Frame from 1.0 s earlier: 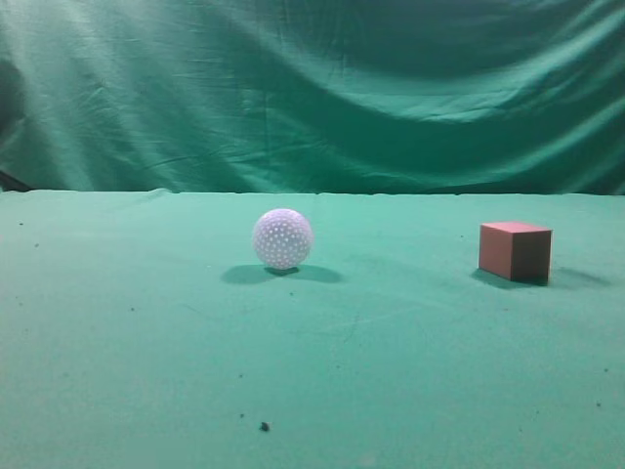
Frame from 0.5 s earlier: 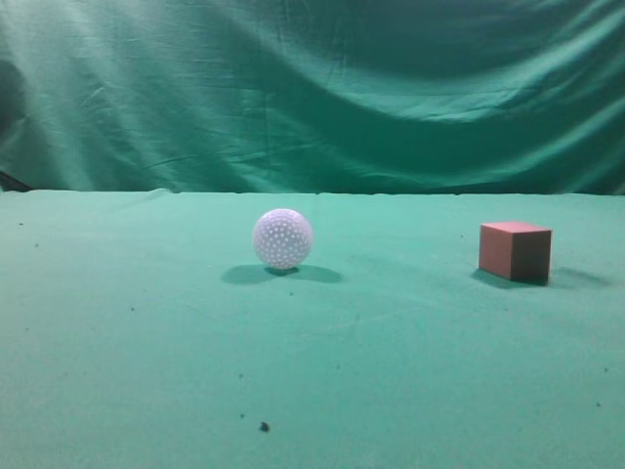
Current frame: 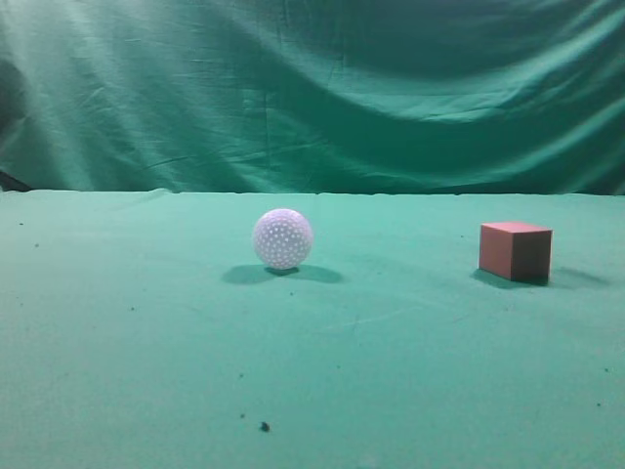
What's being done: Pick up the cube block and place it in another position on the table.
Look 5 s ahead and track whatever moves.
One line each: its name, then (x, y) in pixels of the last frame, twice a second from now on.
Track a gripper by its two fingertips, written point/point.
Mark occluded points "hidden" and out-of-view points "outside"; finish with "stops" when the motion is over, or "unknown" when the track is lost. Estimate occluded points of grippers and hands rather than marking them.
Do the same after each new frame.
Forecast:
red cube block: (515, 251) (515, 251) (515, 251) (515, 251) (515, 251) (516, 235) (522, 169) (519, 191) (519, 214) stops
black robot gripper: outside outside outside outside (520, 191)/(619, 182) (492, 227)/(584, 217) (506, 178)/(544, 171) (502, 194)/(540, 190) (482, 197)/(554, 195) outside outside

